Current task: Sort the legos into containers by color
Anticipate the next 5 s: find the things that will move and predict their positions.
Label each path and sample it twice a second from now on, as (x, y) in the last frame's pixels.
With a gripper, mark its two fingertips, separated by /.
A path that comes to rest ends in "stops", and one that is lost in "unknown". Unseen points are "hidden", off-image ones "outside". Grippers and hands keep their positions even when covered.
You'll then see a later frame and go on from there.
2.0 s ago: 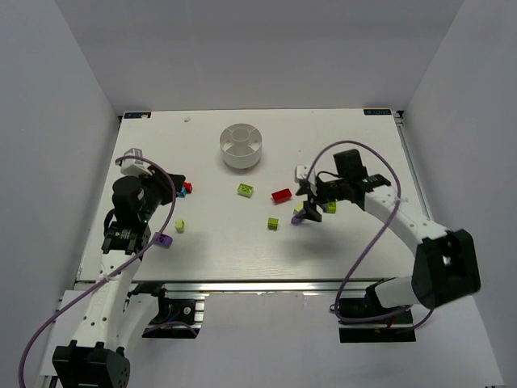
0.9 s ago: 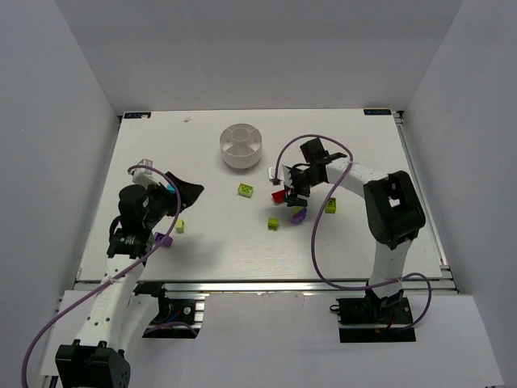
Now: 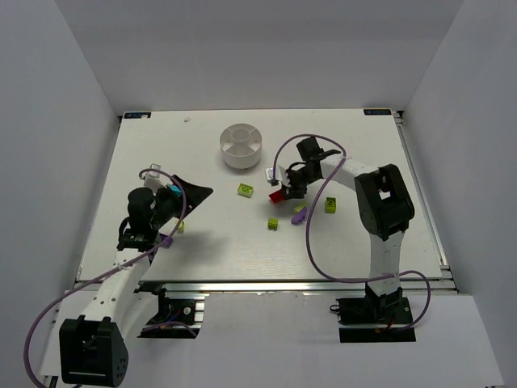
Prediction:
red rectangular brick: (278, 195) (273, 187) (260, 189) (255, 194) (253, 196) (239, 174) hidden hidden hidden hidden (227, 143)
robot's left gripper: (201, 199)/(212, 190) (227, 208)/(238, 199) (237, 200)/(248, 192) (242, 202)/(251, 195) (247, 199)/(250, 197) (238, 177)/(242, 175) (209, 151)/(215, 152) (214, 126)/(220, 127) (219, 128)/(225, 129) (221, 130)/(226, 131) (217, 129)/(230, 130)
robot's right gripper: (284, 199)/(282, 190) (280, 196)/(280, 186) (264, 196)/(264, 186) (258, 201)/(258, 191) (255, 203)/(256, 193) (256, 199)/(260, 176) (280, 175)/(281, 168) (283, 184)/(283, 180) (288, 183)/(289, 179) stops

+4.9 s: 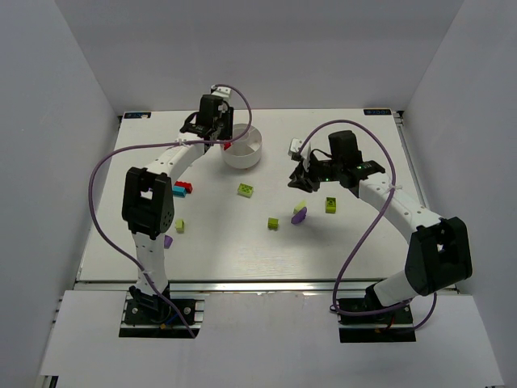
robot's left gripper: (218, 129)/(229, 131) (213, 134)/(216, 134) (153, 181)/(174, 168) (144, 207)/(156, 186) (153, 208)/(159, 189) (158, 195)/(164, 178) (168, 193)/(173, 180) (163, 195)/(169, 182) (163, 196)/(168, 186) (170, 196)/(176, 185) (174, 194)/(177, 187)
robot's right gripper: (288, 184)/(289, 178) (287, 188)/(292, 172) (287, 184)/(292, 167) (277, 197)/(279, 179) (280, 204)/(281, 186) stops

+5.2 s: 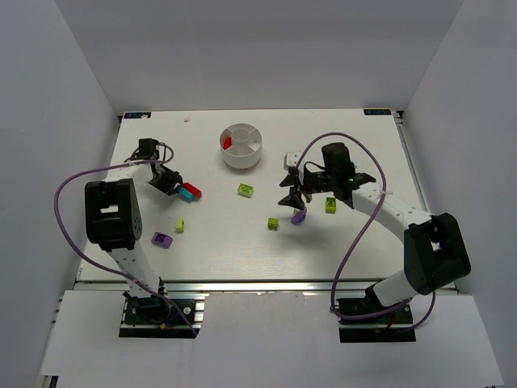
red studded brick: (192, 191) (214, 180) (231, 184) (247, 178) (263, 171) (278, 164) (285, 165) (289, 167) (290, 168) (291, 169) (285, 173)
long cyan brick: (186, 193) (205, 181) (222, 184) (225, 175) (227, 166) (230, 156) hidden hidden (244, 151) stops
robot's left gripper: (178, 191)/(182, 185) (202, 171)/(207, 167) (219, 172)/(224, 170) (222, 171)/(227, 169) (223, 168)/(228, 166) (223, 145)/(229, 143) (243, 138)/(248, 142) (247, 138)/(250, 144) (247, 141)/(249, 147) (245, 133)/(251, 144) (244, 139)/(256, 144)
robot's right gripper: (277, 202)/(279, 186) (239, 194)/(244, 184) (227, 185)/(239, 177) (229, 184)/(236, 179) (235, 181)/(240, 177) (276, 163)/(282, 159) (282, 170)/(285, 164) (286, 170)/(289, 163) stops

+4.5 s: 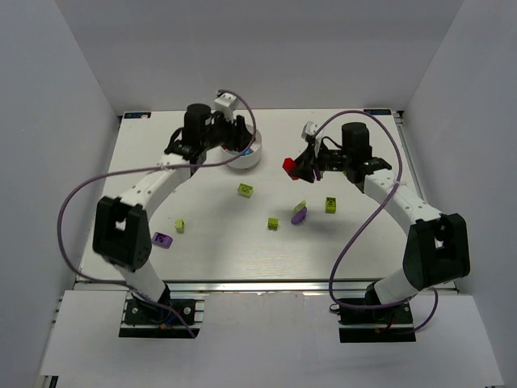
red studded brick: (291, 169) (285, 173) (279, 177) (271, 178) (244, 157) (222, 136) (220, 134) (224, 137) stops
robot's left gripper: (244, 133)/(255, 138) (258, 168)/(270, 166) (264, 177)/(274, 174) (272, 178)/(276, 177) (218, 136)/(223, 134) (215, 128)/(221, 126) (218, 130)/(223, 129) (220, 133)/(226, 131) (215, 132)/(229, 128) (161, 162)/(181, 149) (157, 202)/(174, 186)
robot's right gripper: (288, 173)/(291, 164) (276, 184)/(279, 174) (272, 186)/(274, 177) (272, 186)/(275, 175) (289, 175)/(292, 168) (295, 174)/(295, 174) (296, 173)/(296, 173) (296, 174)/(296, 174) (293, 182)/(300, 167) (301, 219)/(296, 198) (306, 193)/(312, 174)

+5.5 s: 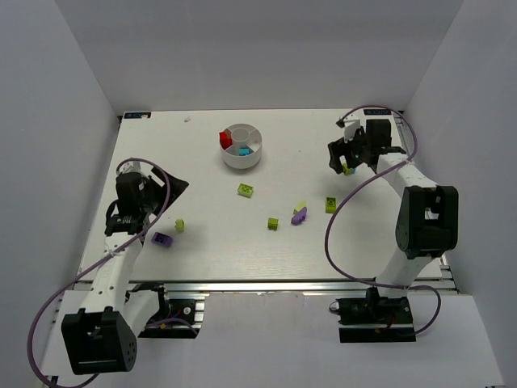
small cyan brick: (351, 167) hidden hidden hidden (284, 199) hidden hidden (285, 198) (268, 191) (263, 188) (263, 188)
small lime green brick: (347, 169) (347, 169) hidden hidden (288, 205) (287, 204) (287, 203) (287, 203) (269, 198) stops
robot's left gripper: (172, 198)/(186, 183) (184, 195)/(196, 182) (207, 198)/(219, 187) (238, 193)/(250, 185) (261, 188)/(272, 183) (275, 195)/(285, 191) (279, 196)/(287, 194) (284, 196)/(288, 195) (279, 197)/(284, 196) (259, 187)/(264, 192) (260, 187)/(265, 193)
robot's right gripper: (331, 165)/(350, 154) (340, 166)/(361, 159) (342, 172)/(353, 167) (327, 170)/(333, 161) (296, 200)/(293, 186) (284, 210)/(280, 196) (284, 208)/(280, 194) (284, 206)/(280, 192) (288, 205)/(287, 178) (281, 208)/(281, 187) (267, 202)/(264, 188)

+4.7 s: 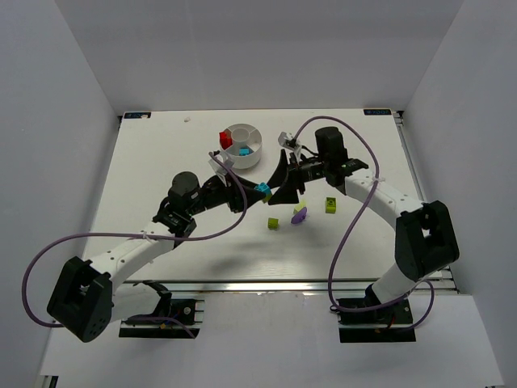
small cyan brick: (263, 188) (264, 187) (258, 181) (248, 157) (238, 139) (231, 148) (231, 149) stops
small lime green brick: (266, 196) (267, 195) (267, 194) (270, 191) (280, 183) (286, 176) stops
robot's left gripper: (261, 187)/(265, 193) (262, 184)/(267, 191) (260, 184)/(264, 190) (237, 153)/(243, 157) (233, 143)/(241, 142) (227, 147)/(236, 145) (227, 150)/(235, 148) (228, 145)/(236, 144) (228, 149)/(238, 147) (226, 149)/(239, 146) (221, 134)/(230, 132)
robot's right gripper: (267, 202)/(264, 188) (264, 200)/(261, 191) (265, 200)/(261, 194) (268, 201)/(267, 194) (280, 186)/(282, 178) (284, 183)/(287, 176) stops

